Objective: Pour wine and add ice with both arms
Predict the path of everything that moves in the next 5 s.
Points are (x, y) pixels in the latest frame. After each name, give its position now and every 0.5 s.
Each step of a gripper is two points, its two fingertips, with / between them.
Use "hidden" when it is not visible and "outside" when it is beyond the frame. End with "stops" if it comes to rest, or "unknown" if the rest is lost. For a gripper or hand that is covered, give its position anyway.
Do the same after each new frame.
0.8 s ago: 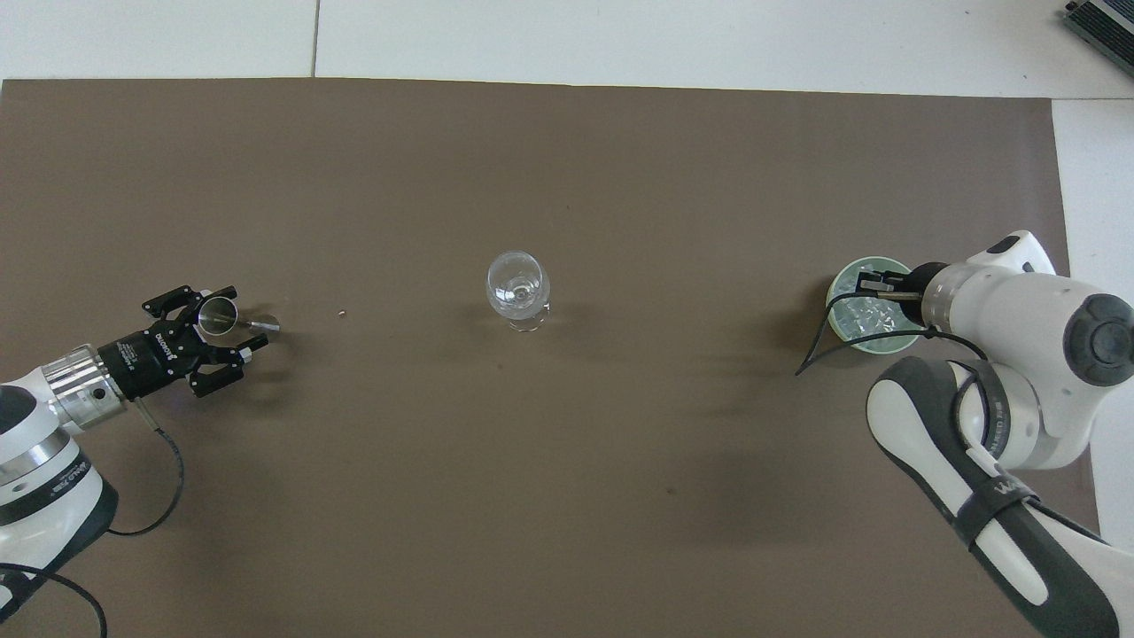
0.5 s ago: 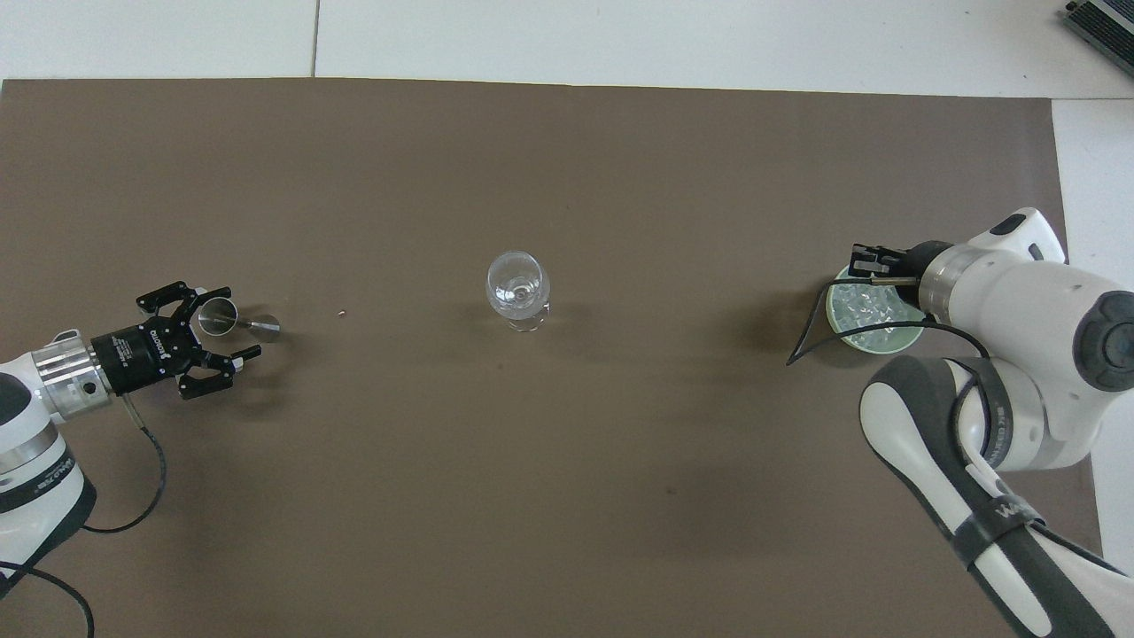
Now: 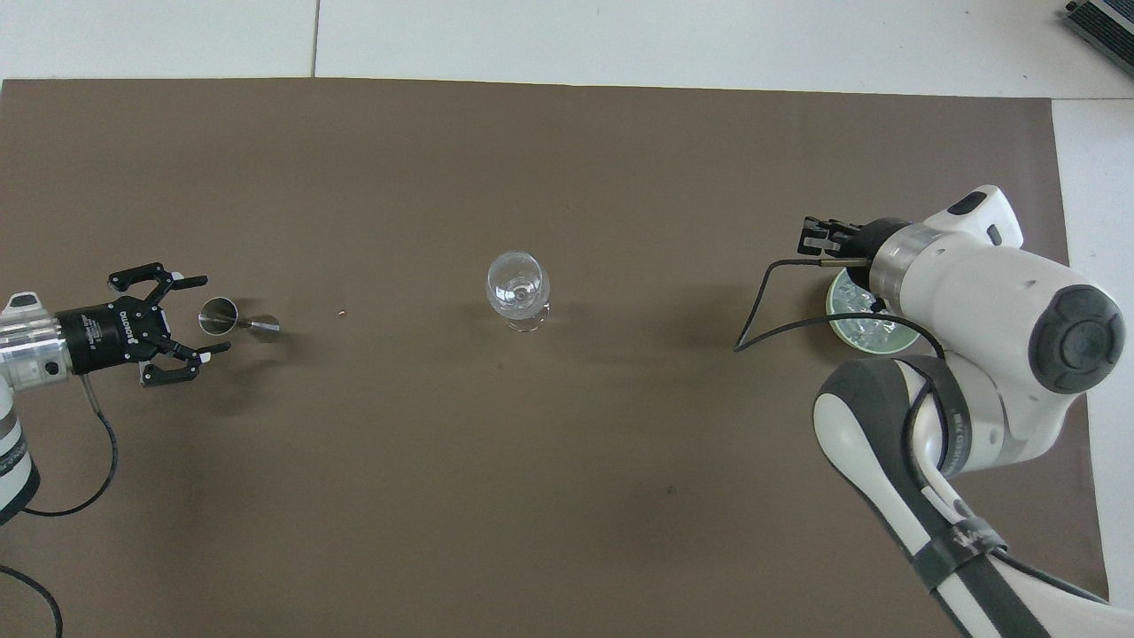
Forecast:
clear ice cube: (813, 225) (630, 225) (527, 269) (510, 273) (509, 260) (503, 254) (503, 257) (509, 280) (515, 287) stops
robot's left gripper: (177, 268)/(192, 333) (94, 221)/(98, 296) (35, 184)/(23, 262) (33, 187)/outside (75, 238)/outside (92, 310)/outside (85, 318)/outside (110, 312)/(5, 315) (108, 333)/(3, 335) (97, 339)/outside (98, 340)/outside
robot's right gripper: (749, 225)/(730, 222) (611, 241)/(591, 236) (548, 284)/(527, 280) (541, 286)/(520, 281) (533, 269)/(512, 264) (525, 261)/(505, 256) (526, 268)/(507, 262) (542, 267)/(502, 256) (551, 265)/(497, 250) (582, 259)/(510, 236) (712, 265)/(634, 254)

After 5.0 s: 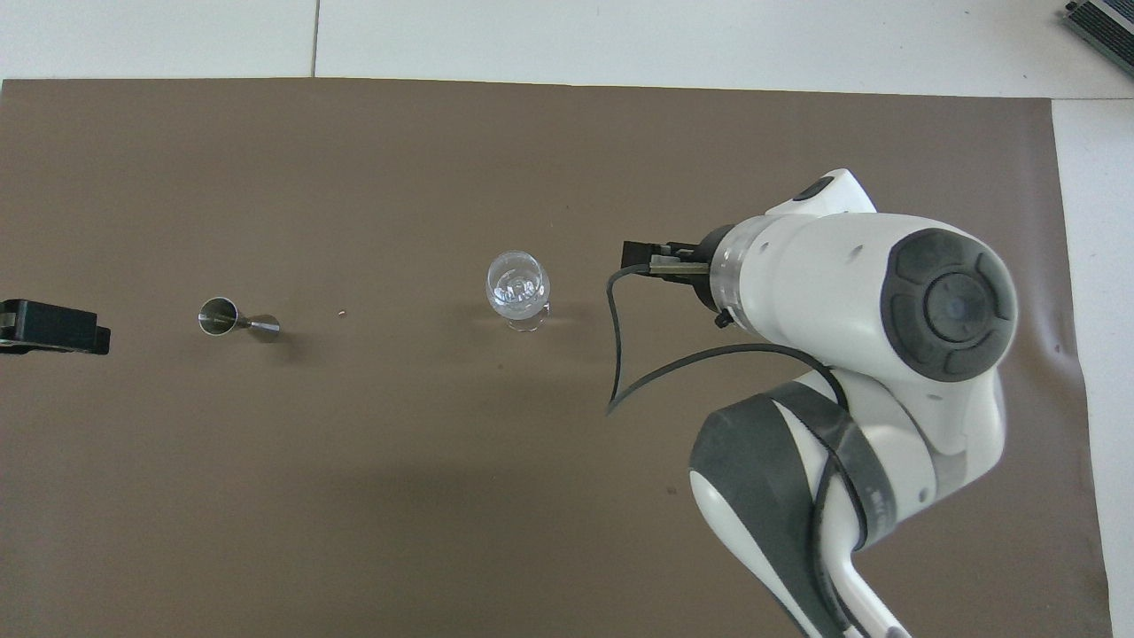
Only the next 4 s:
robot's right gripper: (719, 266)/(640, 257) (840, 308)/(753, 303) (892, 294)/(805, 295) (970, 289)/(877, 297) (1017, 322)/(926, 329) (1004, 318)/(913, 328) (1035, 306)/(941, 314) (1023, 306)/(931, 314) (1019, 315)/(928, 323)

